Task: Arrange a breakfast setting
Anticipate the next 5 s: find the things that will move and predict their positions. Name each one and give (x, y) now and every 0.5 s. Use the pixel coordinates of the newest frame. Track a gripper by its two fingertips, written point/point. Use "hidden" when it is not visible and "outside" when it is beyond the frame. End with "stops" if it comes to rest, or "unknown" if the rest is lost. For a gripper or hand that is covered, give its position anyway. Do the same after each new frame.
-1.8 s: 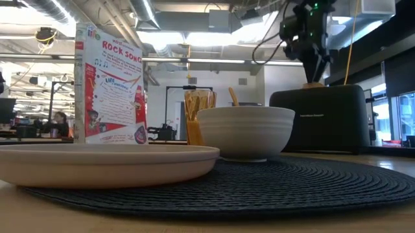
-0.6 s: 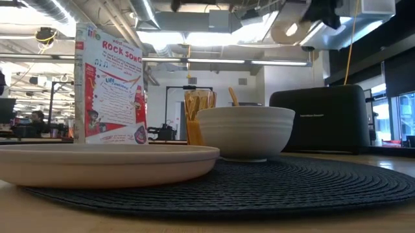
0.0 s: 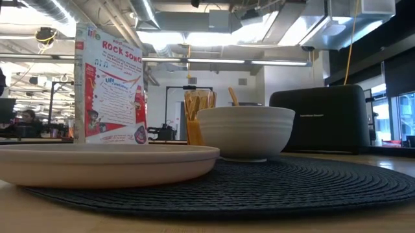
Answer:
bagel half: hidden hidden hidden (132, 108) (122, 122) (116, 139) (109, 149) stops
robot's left gripper: outside outside (203, 14)/(203, 13) (141, 85)/(142, 84) (131, 118)/(132, 116) (103, 108)/(105, 101) (39, 59)/(36, 53) outside outside outside outside
robot's right gripper: outside outside outside outside outside outside/(269, 1) outside/(271, 4) (259, 1)/(266, 11) (252, 23)/(259, 30) (253, 30)/(259, 35) (253, 31)/(259, 36)

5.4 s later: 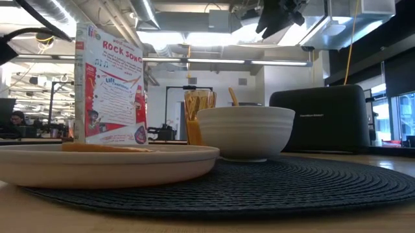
white angular fruit container: hidden hidden hidden (4, 120) (4, 120) (4, 120) (4, 120) (4, 120) (4, 120) (11, 125) (12, 125)
robot's right gripper: (257, 34)/(263, 39) (233, 25)/(238, 34) (204, 3)/(214, 18) outside outside outside outside/(228, 5) outside/(228, 5) outside/(228, 5) outside outside

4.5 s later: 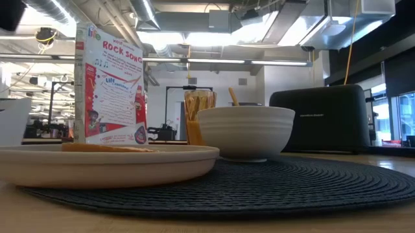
red apple: hidden (49, 1) hidden hidden (137, 21) (136, 76) (147, 111) (149, 112) stops
robot's left gripper: outside outside outside outside (100, 16)/outside (40, 97)/(15, 81) (13, 121)/outside (4, 118)/outside outside (6, 87)/outside (95, 75)/(70, 55)
robot's right gripper: outside outside outside outside outside (145, 43)/(146, 43) (153, 74)/(153, 74) (150, 77)/(161, 87) (113, 13)/(136, 44) outside outside

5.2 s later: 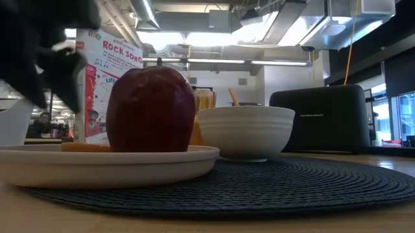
white angular fruit container: (12, 125) hidden hidden (2, 116) stops
glass of orange juice: (200, 120) (200, 120) (200, 120) (200, 120) (200, 120) (200, 120) (200, 120) (194, 108) (185, 94) (178, 84) (178, 93)
robot's left gripper: (77, 114)/(46, 111) (32, 119)/outside (139, 52)/(144, 36) (180, 29)/(195, 5) (180, 46)/(193, 31) (182, 75)/(193, 66) (196, 91)/(204, 88) (197, 98)/(200, 97) (191, 100)/(191, 100) (177, 77)/(177, 77) (182, 84)/(182, 84)
robot's right gripper: outside outside (243, 17)/(248, 19) (243, 55)/(247, 60) (235, 88)/(240, 96) (233, 67)/(240, 77) (253, 39)/(261, 49) (262, 41)/(270, 50) (262, 38)/(269, 47) (260, 37)/(267, 45) (255, 35)/(262, 43)

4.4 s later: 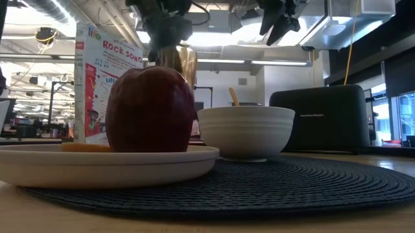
glass of orange juice: (178, 83) (178, 91) (178, 99) (178, 106) stops
spoon with wooden handle: (239, 114) (239, 114) (239, 114) (239, 114) (240, 112) (241, 111) (245, 95) (255, 59) (254, 19) (246, 7) (239, 5)
robot's left gripper: (179, 74)/(179, 74) (182, 81)/(182, 80) (179, 91)/(180, 90) (180, 72)/(181, 71) (177, 41)/(178, 40) (175, 42)/(176, 41) (175, 45)/(177, 44) (192, 33)/(194, 31) (228, 30)/(231, 23) (232, 15)/(237, 9) (230, 17)/(232, 16)
robot's right gripper: (261, 37)/(268, 46) (255, 34)/(262, 42) (235, 55)/(242, 62) (233, 92)/(240, 97) (228, 105)/(234, 109) (230, 107)/(232, 108) (233, 90)/(235, 92) (250, 48)/(252, 51) outside/(262, 0) outside outside

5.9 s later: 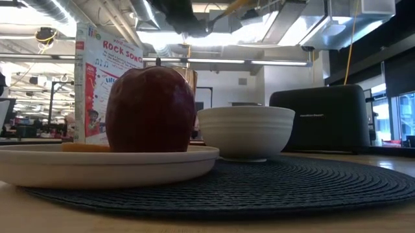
spoon with wooden handle: (228, 12) (231, 25) (236, 27) (249, 23) hidden hidden hidden hidden hidden hidden hidden
robot's left gripper: (206, 37)/(206, 37) (201, 45)/(201, 45) (197, 47)/(198, 46) (184, 26)/(186, 23) (200, 12)/(202, 5) outside outside outside outside outside outside
robot's right gripper: outside (222, 22)/(225, 30) (232, 40)/(232, 41) (242, 33)/(242, 33) outside outside outside outside outside outside outside/(266, 9)

